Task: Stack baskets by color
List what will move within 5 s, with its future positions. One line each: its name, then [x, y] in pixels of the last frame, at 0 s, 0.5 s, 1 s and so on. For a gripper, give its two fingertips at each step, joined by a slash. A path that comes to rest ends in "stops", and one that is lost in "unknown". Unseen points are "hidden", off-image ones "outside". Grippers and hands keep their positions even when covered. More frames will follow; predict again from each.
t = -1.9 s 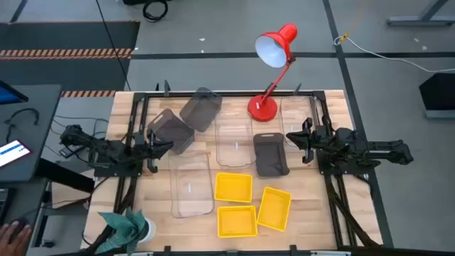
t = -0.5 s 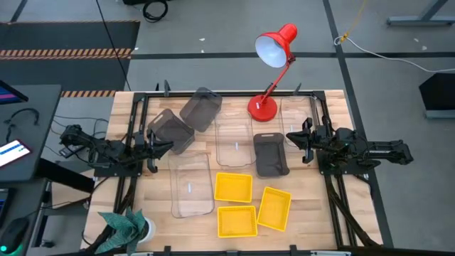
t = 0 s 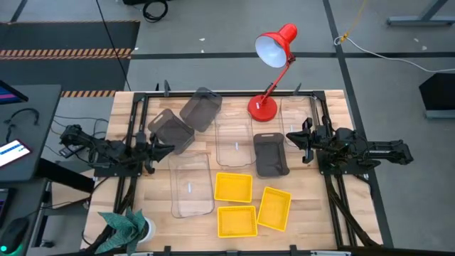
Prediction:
smoky gray plastic basket: [171, 131] [171, 131] [171, 131] [171, 131] [171, 131] [171, 131] [171, 131] [170, 131] [166, 126] [175, 105] [191, 96]
robot's left gripper: [174, 147]/[174, 149] [175, 152]/[174, 154] [171, 164]/[171, 164] [184, 155]/[184, 158] [181, 138]/[182, 140] [186, 136]/[192, 141] [187, 135]/[194, 140] [187, 141]/[190, 143] [184, 143]/[184, 143] [184, 119]/[184, 120] [193, 122]/[193, 122]

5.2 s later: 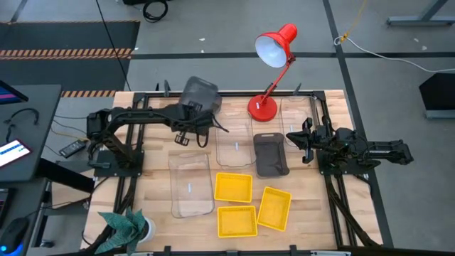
smoky gray plastic basket: [197, 98] [200, 107] [201, 111] [201, 113] stops
smoky gray plastic basket: [271, 154] [271, 154] [271, 154] [271, 154] [271, 154] [271, 154] [271, 154] [271, 154] [271, 154] [266, 144] [260, 130]
robot's left gripper: [192, 124]/[192, 124] [194, 130]/[193, 130] [197, 123]/[195, 130] [208, 122]/[209, 130] [236, 138]/[236, 145] [256, 145]/[257, 152] [271, 162]/[272, 169] [274, 167]/[276, 177] [272, 172]/[273, 180] [270, 175]/[270, 176] [268, 160]/[268, 160]
robot's right gripper: [286, 135]/[286, 134] [286, 135]/[286, 134] [286, 135]/[286, 134] [286, 135]/[286, 134] [293, 127]/[293, 125] [284, 130]/[284, 129] [284, 128]/[284, 127] stops

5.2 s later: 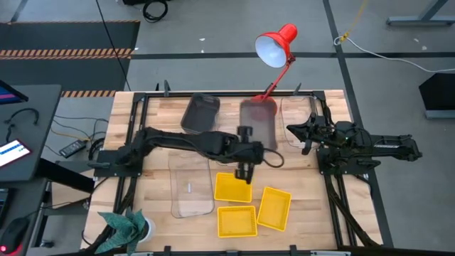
smoky gray plastic basket: [258, 125] [233, 117] [207, 109] [203, 119] stops
clear plastic basket: [191, 185] [191, 185] [191, 185] [191, 185] [191, 185] [191, 185] [191, 185] [191, 185] [191, 185] [191, 184] [185, 172]
robot's left gripper: [253, 150]/[253, 150] [213, 134]/[213, 134] [193, 126]/[193, 127] [196, 137]/[195, 137] [198, 128]/[197, 137] [200, 156]/[200, 162] [194, 191]/[195, 197] [195, 209]/[196, 219] [195, 211]/[197, 222] [191, 213]/[191, 217] [182, 206]/[182, 206]
robot's right gripper: [286, 126]/[286, 126] [286, 126]/[287, 126] [286, 126]/[287, 125] [286, 126]/[286, 125] [286, 126]/[286, 126] [286, 126]/[286, 126] [290, 117]/[291, 117] [296, 110]/[296, 110] stops

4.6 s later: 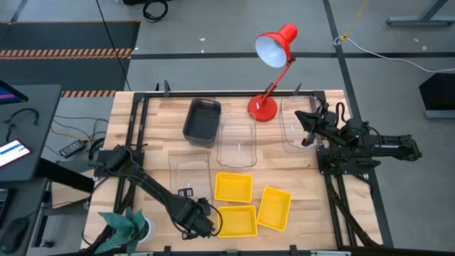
clear plastic basket: [191, 183] [183, 169] [203, 147] [223, 128] [233, 133] [235, 137] stops
robot's left gripper: [190, 214]/[190, 215] [183, 203]/[183, 203] [202, 178]/[202, 178] [223, 161]/[223, 161] [231, 165]/[231, 165] [229, 163]/[229, 169] [232, 160]/[231, 169] [227, 154]/[227, 162] [224, 153]/[225, 162] [227, 153]/[228, 163] [224, 152]/[225, 161]
robot's right gripper: [294, 111]/[295, 111] [294, 111]/[295, 111] [294, 112]/[294, 111] [294, 113]/[294, 112] [292, 114]/[292, 114] [287, 119]/[287, 118] [280, 130]/[281, 129] [279, 142]/[279, 141] [278, 140]/[280, 135] [292, 152]/[295, 142] [304, 153]/[305, 143]

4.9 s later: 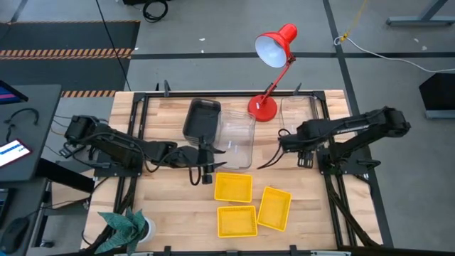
clear plastic basket: [299, 123] [299, 123] [299, 123] [299, 123] [299, 123] [299, 123] [302, 128] [303, 133] [294, 135] [271, 134] [248, 128]
robot's left gripper: [226, 153]/[226, 162] [214, 146]/[215, 155] [197, 135]/[198, 144] [180, 133]/[182, 142] [173, 134]/[174, 142] [174, 141]/[175, 145] [174, 140]/[174, 145] [173, 140]/[173, 145] [175, 142]/[175, 146] stops
robot's right gripper: [304, 153]/[305, 143] [304, 151]/[305, 142] [303, 151]/[304, 142] [302, 154]/[303, 145] [300, 153]/[302, 144] [300, 153]/[302, 147] [295, 156]/[295, 155] [284, 157]/[284, 157] [274, 160]/[274, 160] [253, 162]/[253, 162] [235, 160]/[235, 160]

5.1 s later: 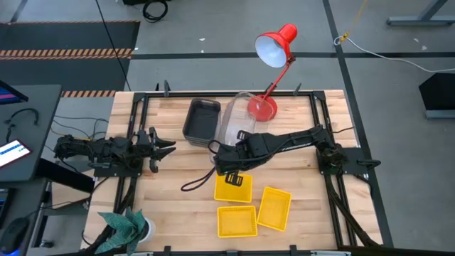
clear plastic basket: [233, 139] [235, 138] [241, 138] [249, 139] stops
clear plastic basket: [233, 141] [235, 140] [241, 140] [249, 141] stops
clear plastic basket: [244, 127] [242, 130] [244, 133] [250, 137] stops
robot's right gripper: [233, 159]/[233, 158] [229, 157]/[229, 157] [238, 165]/[238, 165] [239, 166]/[240, 164] [239, 171]/[242, 163] [234, 194]/[237, 185] [248, 209]/[252, 201] [271, 205]/[274, 199] [280, 196]/[283, 192] [276, 195]/[280, 188] [274, 197]/[279, 190]

